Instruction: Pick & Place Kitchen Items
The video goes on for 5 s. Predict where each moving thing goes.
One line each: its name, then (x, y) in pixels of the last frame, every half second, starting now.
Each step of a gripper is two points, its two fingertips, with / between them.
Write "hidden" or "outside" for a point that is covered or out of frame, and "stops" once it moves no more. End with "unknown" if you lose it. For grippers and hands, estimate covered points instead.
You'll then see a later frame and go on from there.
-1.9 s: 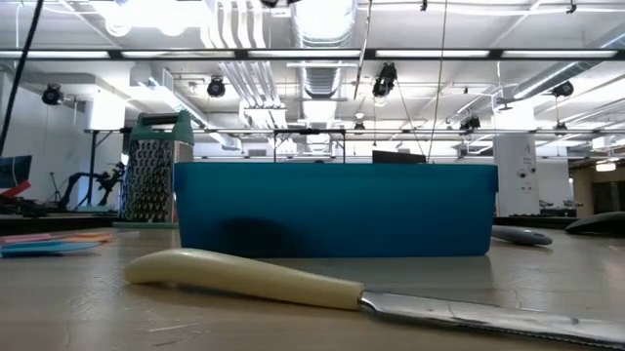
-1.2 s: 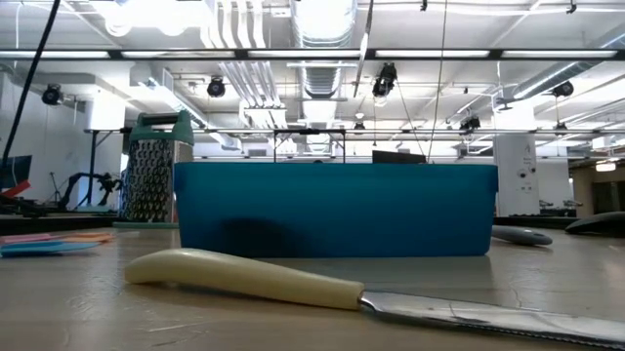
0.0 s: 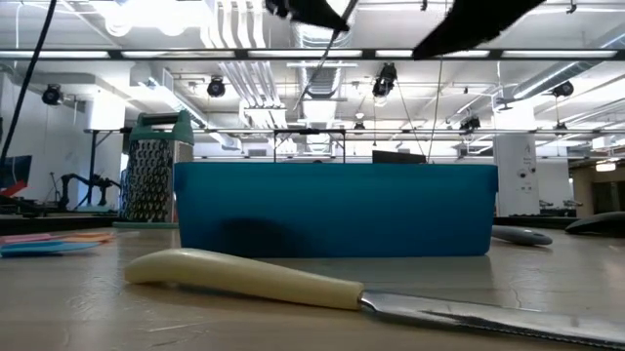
robot's left gripper: (340, 28)/(341, 28) (328, 104)/(329, 104) (328, 162)/(329, 162) (333, 186)/(335, 186) (327, 206)/(328, 206) (335, 193)/(339, 194) (334, 179)/(337, 183) (327, 171)/(329, 177) (319, 192)/(321, 198) (318, 193)/(320, 198) (316, 161)/(318, 167)
robot's right gripper: (414, 55)/(413, 58) (430, 61)/(430, 63) (432, 57)/(432, 58) (432, 58)/(432, 58) (433, 61)/(433, 61) (433, 61)/(433, 61) (434, 62)/(434, 62) (436, 70)/(436, 70) (441, 87)/(441, 87) stops

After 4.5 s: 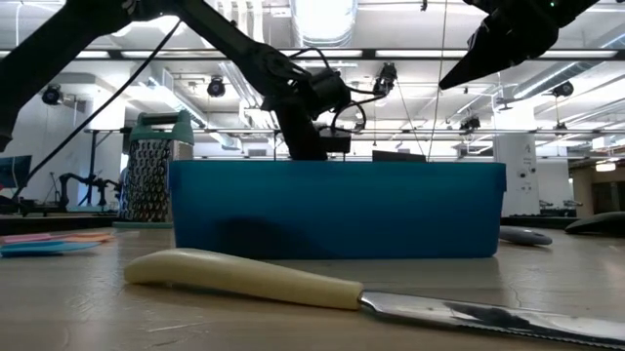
gray serving spoon: (484, 232) (484, 232) (484, 232) (484, 232) (484, 232) (484, 232) (484, 232) (484, 232) (484, 232) (489, 231) (505, 228)
robot's left gripper: (318, 193)/(320, 198) (316, 161)/(318, 167) (296, 95)/(299, 98) (261, 50)/(264, 50) (230, 95)/(231, 97) stops
robot's right gripper: (441, 87)/(441, 87) (441, 88)/(441, 88) (442, 88)/(442, 88) (458, 106)/(458, 106) (494, 134)/(495, 134) (479, 152)/(481, 154) (468, 172)/(480, 181) (465, 215)/(491, 227) (466, 225)/(493, 236) (468, 227)/(492, 235) (487, 234)/(509, 236)

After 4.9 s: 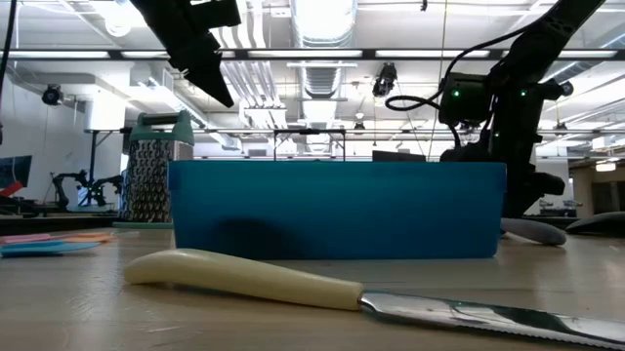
gray serving spoon: (498, 227) (532, 230) (539, 231) (539, 231) (539, 231) (539, 231) (539, 231) (532, 231) (523, 231) stops
robot's right gripper: (482, 232)/(504, 236) (510, 237)/(518, 237) (511, 231)/(513, 231) (517, 209)/(517, 209) (577, 192)/(582, 193) (602, 205)/(617, 207) outside outside (599, 220)/(599, 220) (560, 200)/(560, 200) (571, 228)/(581, 226)

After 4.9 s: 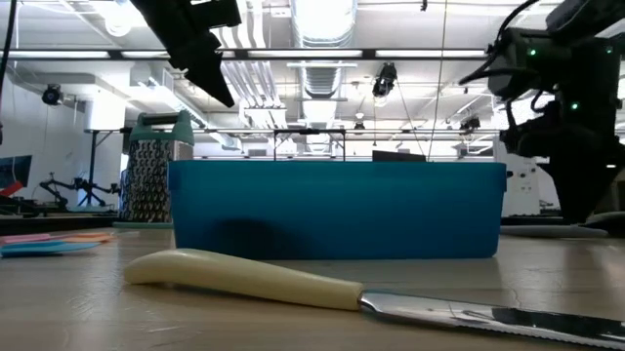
gray serving spoon: (520, 231) (519, 231) (523, 230) (520, 204) (471, 138) (410, 52) (394, 82) (402, 116) (405, 145) (390, 158) (391, 175)
black-handled utensil: (420, 190) (420, 190) (420, 190) (420, 190) (420, 190) (420, 190) (420, 190) (420, 190) (420, 190) (420, 190) (436, 176)
robot's left gripper: (230, 98)/(232, 100) (230, 98)/(232, 100) (230, 98)/(232, 100) (228, 101)/(230, 103) (228, 101)/(230, 103) (228, 101)/(230, 103) (232, 86)/(234, 88) (236, 74)/(239, 75) (238, 69)/(241, 70) stops
robot's right gripper: (572, 223)/(580, 222) (559, 246)/(572, 242) (568, 239)/(573, 238) (571, 215)/(578, 215) (507, 157)/(512, 160) (458, 76)/(459, 80) (469, 84)/(467, 87) (496, 92)/(488, 94) (496, 120)/(485, 122) (467, 137)/(458, 137) (459, 147)/(444, 148)

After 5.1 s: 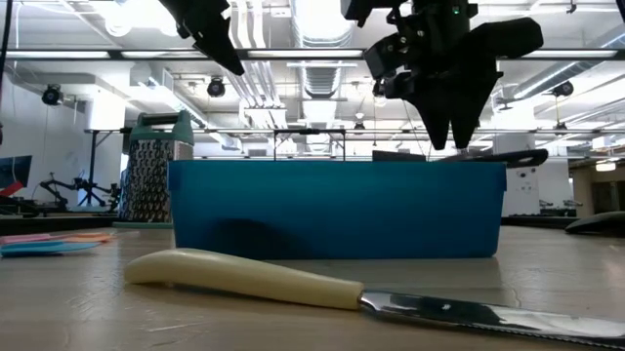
blue-handled knife: (12, 250) (12, 250) (12, 250) (12, 250) (12, 250) (12, 250) (12, 250) (12, 250) (12, 250) (13, 246) (43, 196)
robot's left gripper: (239, 69)/(241, 70) (225, 81)/(226, 79) (176, 89)/(174, 87) (124, 106)/(120, 102) (102, 162)/(100, 163) (83, 124)/(81, 125) (75, 148)/(73, 150) (55, 193)/(55, 202) (48, 231)/(51, 243) (48, 255)/(47, 260) (71, 198)/(70, 198)
robot's right gripper: (461, 147)/(442, 148) (484, 120)/(468, 122) (482, 67)/(476, 70) (514, 79)/(513, 80) (514, 84)/(513, 84) (511, 83)/(511, 84) (499, 77)/(498, 77) stops

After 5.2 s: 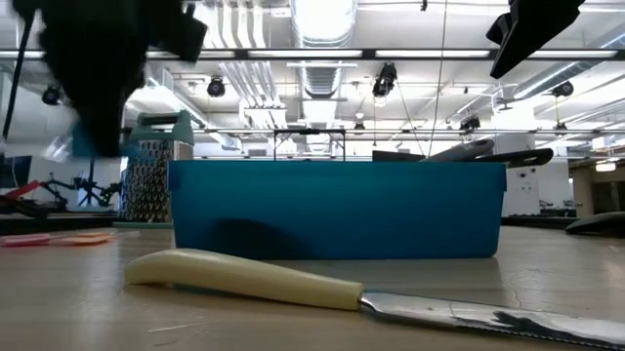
blue-handled knife: (70, 150) (218, 105) (269, 114) (296, 136) (318, 153) hidden hidden hidden hidden hidden hidden
robot's left gripper: (113, 144)/(112, 144) (266, 80)/(266, 80) (320, 94)/(321, 93) (326, 115)/(327, 115) (340, 144)/(341, 144) (341, 169)/(342, 169) (338, 198)/(339, 198) (335, 200)/(340, 199) (327, 168)/(333, 166) (308, 107)/(315, 102) (278, 30)/(276, 14)
robot's right gripper: (495, 76)/(494, 76) (494, 76)/(494, 76) (492, 76)/(492, 76) (480, 75)/(480, 75) stops

